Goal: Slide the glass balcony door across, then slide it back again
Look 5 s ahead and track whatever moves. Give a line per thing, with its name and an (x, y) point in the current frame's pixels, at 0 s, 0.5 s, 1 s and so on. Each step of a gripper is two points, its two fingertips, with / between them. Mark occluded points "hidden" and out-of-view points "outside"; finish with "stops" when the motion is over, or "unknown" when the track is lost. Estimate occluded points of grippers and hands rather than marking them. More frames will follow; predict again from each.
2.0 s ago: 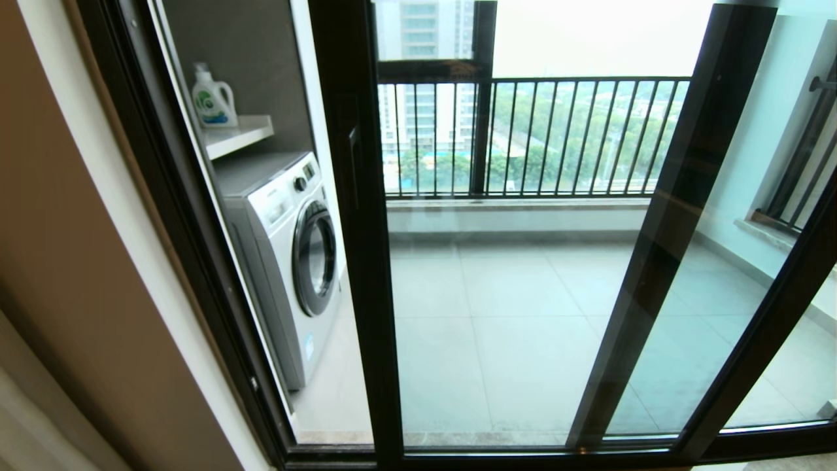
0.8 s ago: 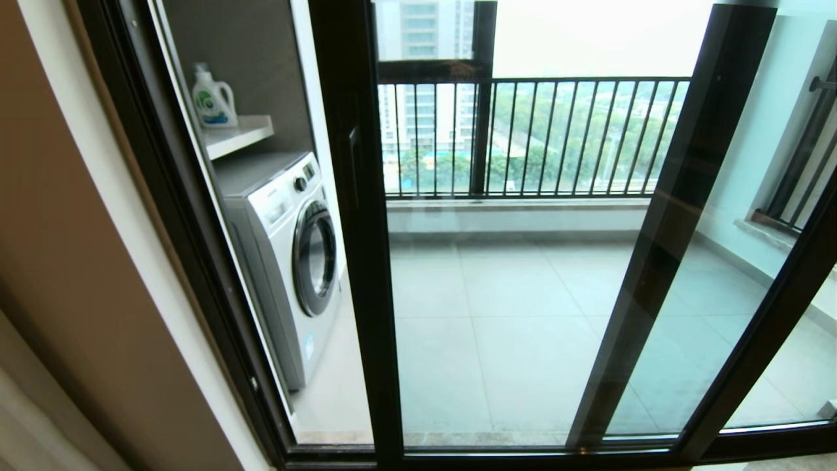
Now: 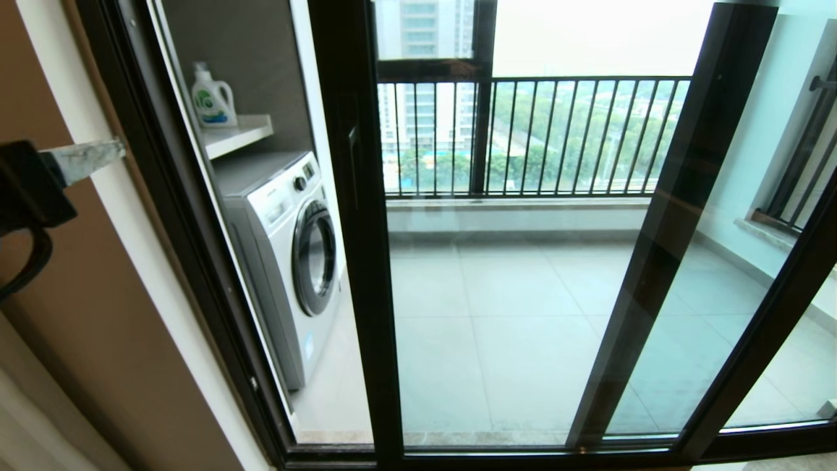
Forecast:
black-framed sliding glass door: (575, 220) (575, 220) (575, 220) (575, 220) (575, 220) (568, 219) (560, 219) (544, 217) (518, 216) (492, 215) (474, 214)
left gripper: (119, 144)/(124, 152) (240, 128)/(245, 135) (323, 119)/(328, 124) (363, 130)/(369, 134) (357, 146)/(365, 148) (345, 149)/(353, 152) (332, 151)/(340, 154) (310, 151)/(318, 154) (272, 147)/(280, 150) (233, 143)/(241, 147) (203, 144)/(211, 147)

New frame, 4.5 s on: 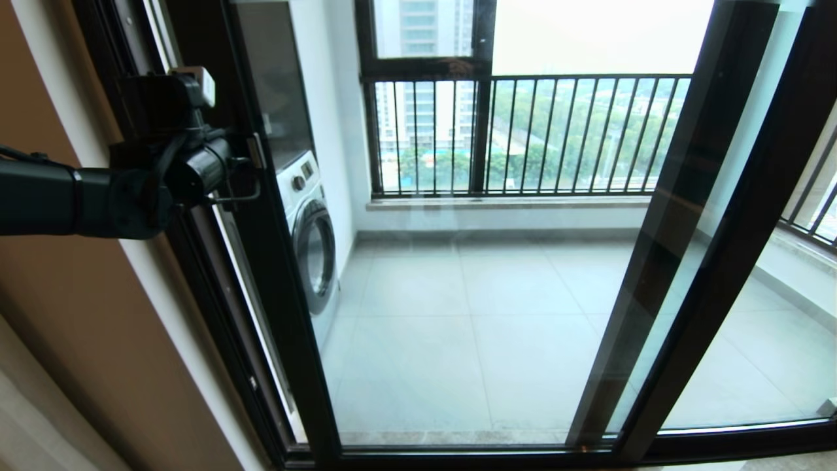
black-framed sliding glass door: (493, 215) (475, 214) (456, 213) (449, 213) stops
left gripper: (235, 143)/(243, 147) (205, 144)/(213, 147) (174, 145)/(182, 149) (161, 147)/(169, 151) (157, 148)/(165, 152) (153, 145)/(161, 149) (133, 156)/(140, 161) (122, 166)/(129, 172) (134, 177)/(140, 182) (154, 189)/(161, 194) (189, 171)/(196, 177)

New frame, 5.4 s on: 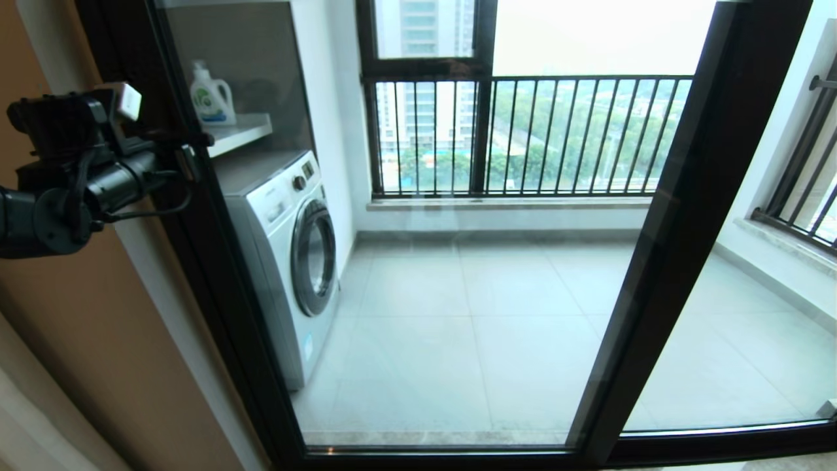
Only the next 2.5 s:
left gripper: (187, 148)/(194, 153) (193, 155)/(200, 160) (112, 214)/(119, 221) (42, 264)/(50, 272) outside outside

